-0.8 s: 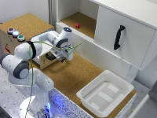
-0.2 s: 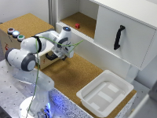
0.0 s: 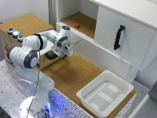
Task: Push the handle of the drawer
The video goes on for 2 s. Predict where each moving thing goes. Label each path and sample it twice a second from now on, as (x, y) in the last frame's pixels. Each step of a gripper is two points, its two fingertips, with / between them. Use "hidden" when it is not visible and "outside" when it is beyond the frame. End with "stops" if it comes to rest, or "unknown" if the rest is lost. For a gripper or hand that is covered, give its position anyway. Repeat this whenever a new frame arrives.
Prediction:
wooden drawer with black handle: (43, 51) (40, 48) (37, 47) (36, 46) (35, 45)
gripper: (64, 54)/(64, 54) (60, 51)/(60, 51) (55, 48)/(55, 48) (55, 48)/(55, 48) (53, 47)/(53, 47)

